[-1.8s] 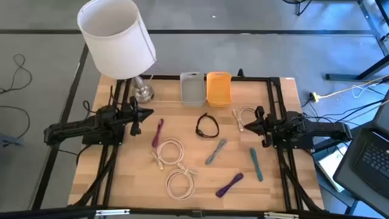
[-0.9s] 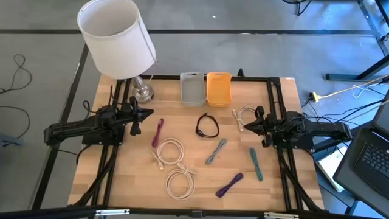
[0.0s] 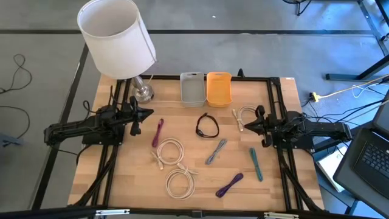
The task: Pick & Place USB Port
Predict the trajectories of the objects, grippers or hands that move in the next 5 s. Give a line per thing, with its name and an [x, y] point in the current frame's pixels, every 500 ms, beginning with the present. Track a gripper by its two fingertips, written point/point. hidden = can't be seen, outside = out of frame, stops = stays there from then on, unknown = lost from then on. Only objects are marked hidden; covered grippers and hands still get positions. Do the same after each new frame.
coiled white USB cable: [249, 117] [249, 117] [249, 117] [249, 117] [249, 117] [249, 117] [249, 117] [249, 117] [250, 114] [244, 107] [232, 97]
robot's left gripper: [154, 111]/[154, 111] [151, 106]/[151, 106] [146, 98]/[146, 99] [154, 109]/[154, 109] [163, 121]/[163, 121] [163, 118]/[163, 118] stops
robot's right gripper: [245, 127]/[244, 126] [269, 100]/[268, 99] [264, 93]/[264, 92] [255, 91]/[256, 90] [250, 111]/[250, 110] [252, 117]/[254, 116] [249, 114]/[257, 109] [254, 109]/[260, 106] [255, 114]/[260, 111] [261, 110]/[262, 110] [256, 86]/[256, 85]

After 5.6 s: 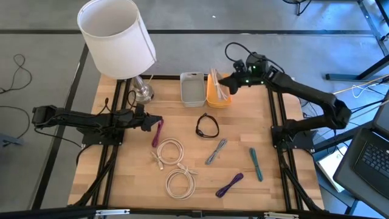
coiled white USB cable: [218, 86] [219, 87] [219, 88] [216, 84] [213, 80] [211, 79] [209, 78] [211, 82] [213, 84] stops
robot's right gripper: [218, 81]/[218, 81] [223, 88]/[223, 87] [221, 86]/[222, 86] [222, 85]/[222, 85] [217, 80]/[217, 80] [214, 86]/[214, 86] [211, 70]/[211, 70] [219, 76]/[219, 76] [218, 77]/[219, 77] [224, 81]/[224, 81] [219, 84]/[219, 84]

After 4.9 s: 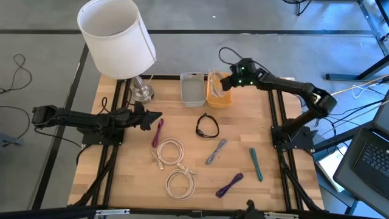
robot's left gripper: [163, 114]/[163, 114] [163, 114]/[163, 114] [163, 114]/[163, 114] [163, 114]/[163, 114] [163, 116]/[163, 116] [163, 116]/[163, 116] [163, 116]/[163, 116] [163, 116]/[163, 116] [163, 116]/[163, 116] [164, 122]/[164, 122] [162, 129]/[162, 129]
robot's right gripper: [220, 82]/[220, 82] [217, 84]/[217, 84] [218, 84]/[219, 84] [218, 83]/[219, 83] [217, 87]/[217, 87] [215, 86]/[217, 86] [213, 84]/[219, 83] [218, 82]/[223, 80] [220, 105]/[221, 103] [208, 135]/[209, 131] [182, 148]/[184, 143]

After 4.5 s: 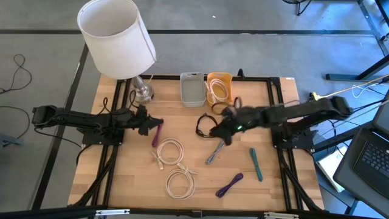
coiled white USB cable: [169, 153] [169, 153] [169, 153] [169, 153] [172, 154] [186, 150] [209, 125] [218, 105] [218, 96] [218, 89] [219, 88]
robot's right gripper: [208, 135]/[209, 131] [182, 148]/[184, 143] [174, 144]/[175, 139] [176, 144]/[178, 139] [178, 143]/[178, 141] [184, 131]/[184, 131] [219, 112]/[219, 111] [233, 84]/[233, 84] [230, 87]/[230, 87] [227, 85]/[228, 85] [231, 83]/[231, 83]

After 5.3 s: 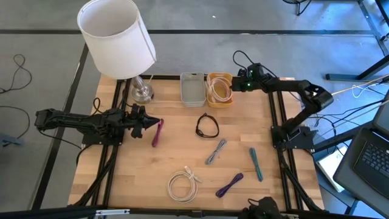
robot's left gripper: [160, 120]/[160, 120] [160, 120]/[160, 120] [160, 120]/[160, 120] [160, 121]/[160, 121] [160, 122]/[160, 122] [153, 147]/[153, 147] [156, 183]/[156, 183] [176, 193]/[176, 193] [179, 173]/[181, 177] [177, 170]/[178, 175] [179, 177]/[179, 180]
robot's right gripper: [230, 87]/[230, 87] [228, 87]/[229, 88] [227, 81]/[232, 81] [226, 99]/[229, 97] [215, 144]/[217, 141] [205, 145]/[207, 142] [222, 138]/[224, 133] [229, 136]/[230, 130] stops

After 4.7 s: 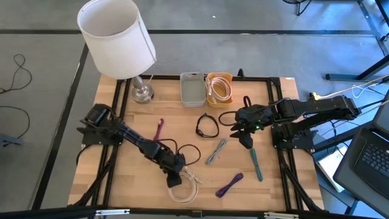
coiled white USB cable: [184, 187] [187, 188] [193, 180] [202, 150] [207, 132] [208, 132] [209, 132] [209, 131] [210, 130] [213, 126] [220, 120]
robot's left gripper: [176, 176]/[178, 180] [180, 178]/[180, 179] [183, 169]/[183, 169] [188, 130]/[188, 130] [195, 125]/[195, 125] [193, 125]/[193, 126] [196, 123]/[196, 123] [197, 122]/[197, 122] [197, 123]/[197, 123] [197, 122]/[197, 122] [197, 122]/[198, 125]
robot's right gripper: [230, 136]/[231, 130] [230, 136]/[231, 130] [230, 136]/[231, 130] [224, 138]/[224, 132] [223, 141]/[221, 135] [232, 134]/[231, 128] [224, 138]/[223, 132] [225, 144]/[223, 138] [226, 146]/[224, 140] [222, 136]/[221, 133] [223, 135]/[223, 134]

